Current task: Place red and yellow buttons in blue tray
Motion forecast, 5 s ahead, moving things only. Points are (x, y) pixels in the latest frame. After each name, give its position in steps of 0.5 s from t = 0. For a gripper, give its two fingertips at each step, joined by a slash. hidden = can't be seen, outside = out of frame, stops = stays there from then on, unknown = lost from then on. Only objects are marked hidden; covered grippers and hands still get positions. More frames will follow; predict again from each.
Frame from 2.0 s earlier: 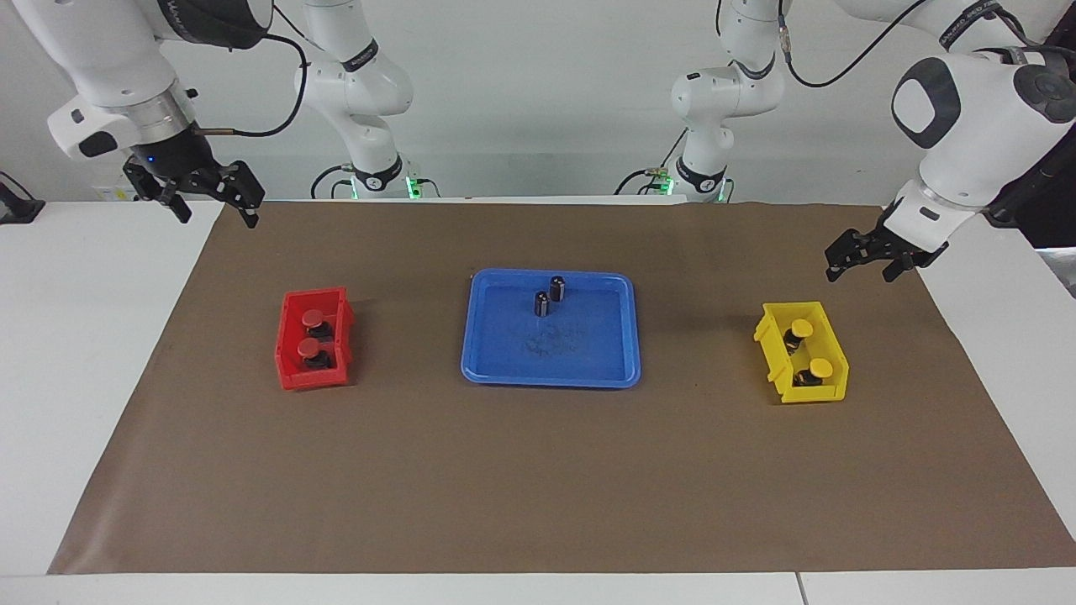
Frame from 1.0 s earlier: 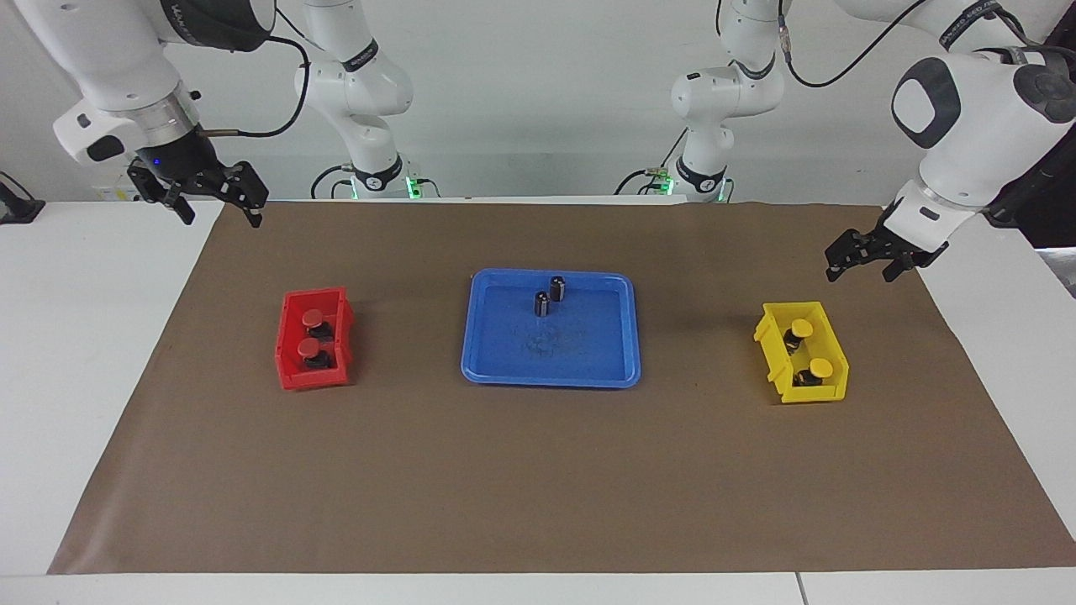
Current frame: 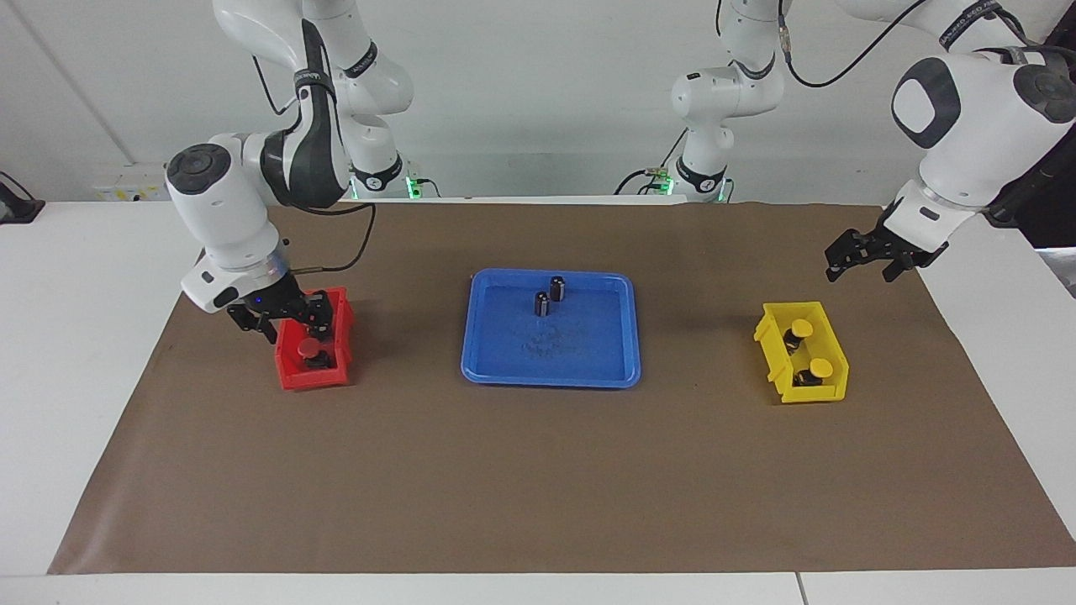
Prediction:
red push button: (313, 353) (313, 353) (313, 353) (313, 353) (311, 350) (344, 345) (498, 336) (536, 346) stops
robot's left gripper: (835, 277)/(889, 277) (835, 277)/(889, 277) (835, 277)/(889, 277) (835, 277)/(889, 277) (835, 277)/(888, 277) (838, 285)/(892, 284) (810, 361)/(853, 360) (811, 368)/(844, 367) (808, 367)/(840, 366) (806, 370)/(836, 368) (830, 353)/(852, 352)
robot's right gripper: (274, 339)/(320, 337) (283, 342)/(319, 341) (289, 345)/(323, 344) (291, 352)/(324, 351) (300, 352)/(321, 351) (322, 339)/(347, 338) (502, 333)/(524, 334) (526, 348)/(547, 349) (531, 342)/(558, 343) (466, 349)/(500, 351) (310, 327)/(346, 327)

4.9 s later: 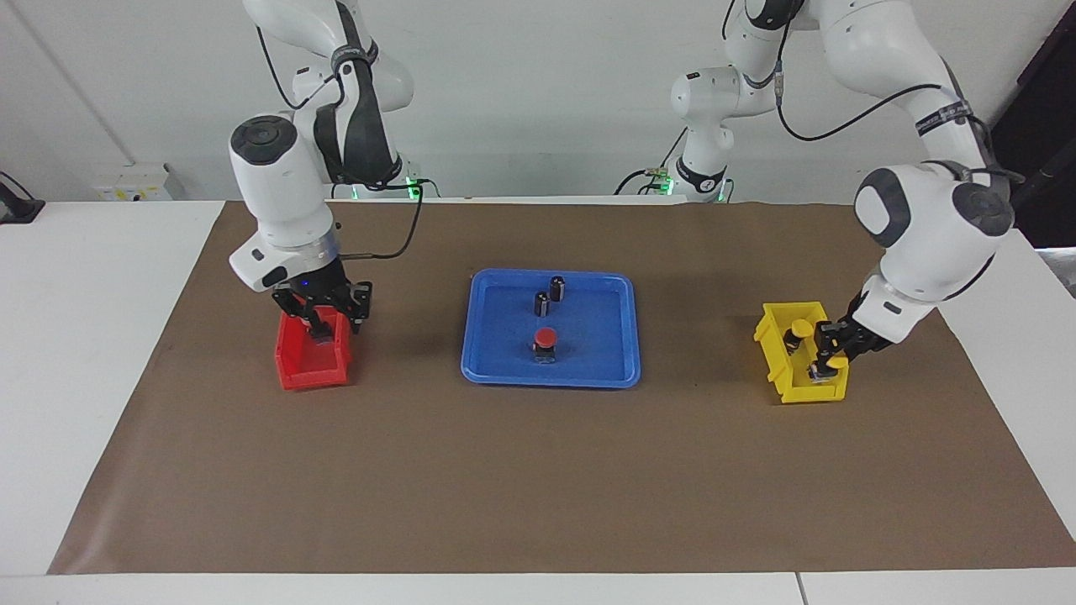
red push button: (316, 324) (316, 324) (316, 324) (316, 324) (316, 324) (313, 322) (322, 315) (414, 327) (493, 339) stops
yellow push button: (827, 366) (693, 343) (609, 343) (581, 344) stops
yellow push button: (797, 334) (797, 334) (797, 334) (797, 334) (797, 334) (797, 334) (797, 334) (797, 334) (787, 332) (731, 321) (657, 325)
robot's left gripper: (826, 360)/(847, 359) (675, 336)/(698, 334) (596, 337)/(617, 337) (570, 343)/(590, 342) (608, 306)/(656, 306) (783, 325)/(828, 324) (807, 343)/(840, 342) (796, 343)/(827, 341) (799, 337)/(818, 336) (792, 314)/(814, 313) (628, 325)/(649, 321)
robot's right gripper: (318, 329)/(354, 330) (274, 320)/(307, 318) (291, 321)/(323, 318) (294, 322)/(325, 318) (297, 324)/(328, 321) (304, 324)/(325, 321) (301, 309)/(325, 305) (431, 331)/(455, 330) (478, 339)/(500, 338) (484, 339)/(504, 338) (445, 343)/(493, 346)

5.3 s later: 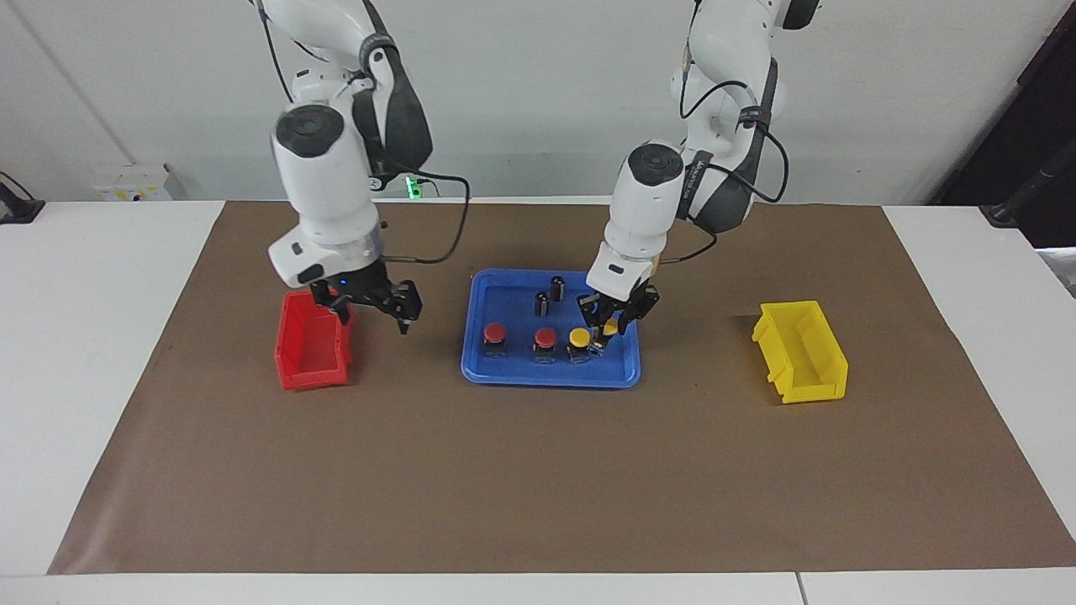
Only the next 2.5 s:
robot's left gripper: (598, 338)/(618, 334) (606, 347)/(625, 343) (612, 348)/(631, 343) (618, 341)/(659, 331) (674, 301)/(727, 297) (779, 254)/(836, 255)
robot's right gripper: (348, 322)/(402, 330) (245, 261)/(303, 270) (221, 235)/(282, 241) (222, 234)/(282, 239) (229, 235)/(290, 239) (230, 235)/(291, 239)

